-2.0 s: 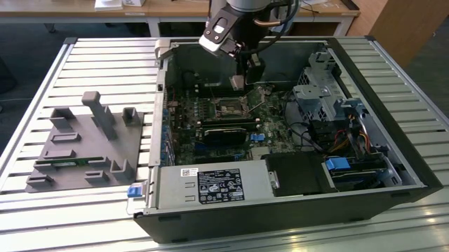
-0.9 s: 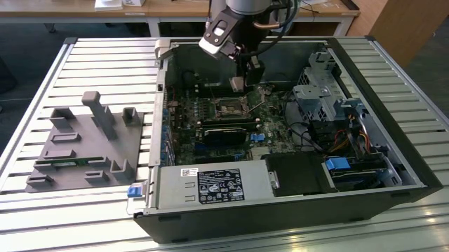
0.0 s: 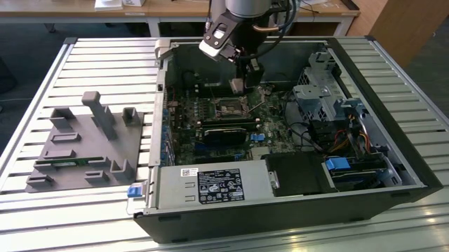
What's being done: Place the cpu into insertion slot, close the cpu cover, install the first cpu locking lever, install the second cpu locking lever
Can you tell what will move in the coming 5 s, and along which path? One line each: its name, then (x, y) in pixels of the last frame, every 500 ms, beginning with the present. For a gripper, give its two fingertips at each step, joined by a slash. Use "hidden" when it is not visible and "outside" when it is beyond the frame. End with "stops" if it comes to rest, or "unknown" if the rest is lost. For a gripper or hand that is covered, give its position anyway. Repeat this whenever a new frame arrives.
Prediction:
silver CPU chip: (238, 85) (237, 87) (237, 89) (236, 92) (235, 94) (234, 96) (233, 97) (231, 99) (230, 100) stops
gripper: (246, 98)/(241, 85) (246, 100)/(240, 86) (245, 102)/(240, 88) (244, 104)/(239, 91) (243, 107)/(239, 94) (241, 108)/(237, 95) (239, 109)/(236, 96) (238, 110)/(234, 97) (236, 111)/(233, 99) stops

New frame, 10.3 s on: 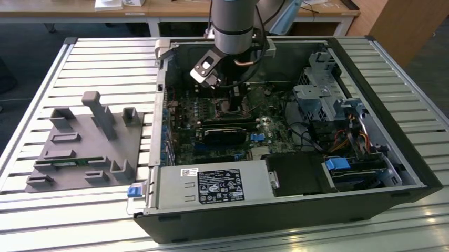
gripper: (233, 116)/(230, 102) (232, 113)/(230, 105) (231, 111)/(231, 108) (231, 110)/(231, 110) (231, 109)/(231, 109) (231, 109)/(231, 109) (231, 108)/(231, 108) (231, 107)/(231, 107) (232, 105)/(232, 105) (232, 101)/(232, 101) (232, 97)/(232, 97)

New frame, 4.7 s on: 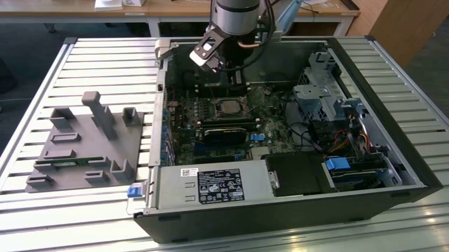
gripper: (232, 99)/(232, 99) (232, 98)/(232, 97) (233, 100)/(233, 100) (236, 100)/(236, 100) (240, 100)/(240, 99) (243, 98)/(242, 98) (250, 97)/(250, 97) (256, 96)/(256, 96) (260, 95)/(260, 95) (262, 94)/(262, 94) (263, 94)/(263, 94)

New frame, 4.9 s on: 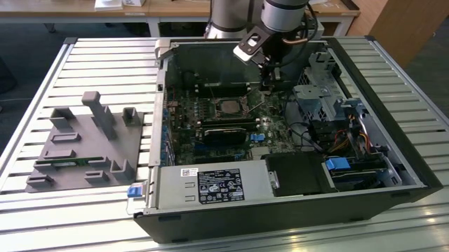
metal CPU socket cover: (255, 99) (255, 99) (255, 99) (255, 99) (255, 99) (255, 99) (255, 99) (254, 98) (250, 97) (245, 97) (239, 101)
gripper: (263, 94)/(263, 94) (265, 94)/(265, 94) (267, 94)/(267, 94) (268, 94)/(268, 94) (269, 95)/(269, 95) (269, 97)/(269, 96) (267, 97)/(267, 97) (264, 98)/(264, 98) (259, 98)/(259, 98) (254, 99)/(254, 99) (251, 99)/(251, 99)

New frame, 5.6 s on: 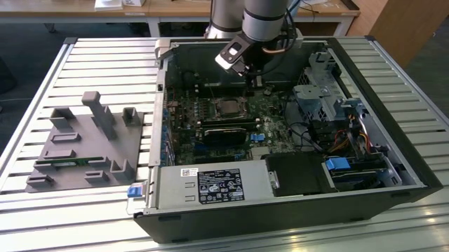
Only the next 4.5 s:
gripper: (248, 100)/(248, 100) (246, 101)/(246, 100) (244, 102)/(244, 102) (240, 103)/(240, 103) (237, 104)/(237, 104) (236, 105)/(236, 104) (234, 106)/(234, 106) (231, 107)/(231, 107) (229, 107)/(229, 107) (227, 108)/(227, 108)

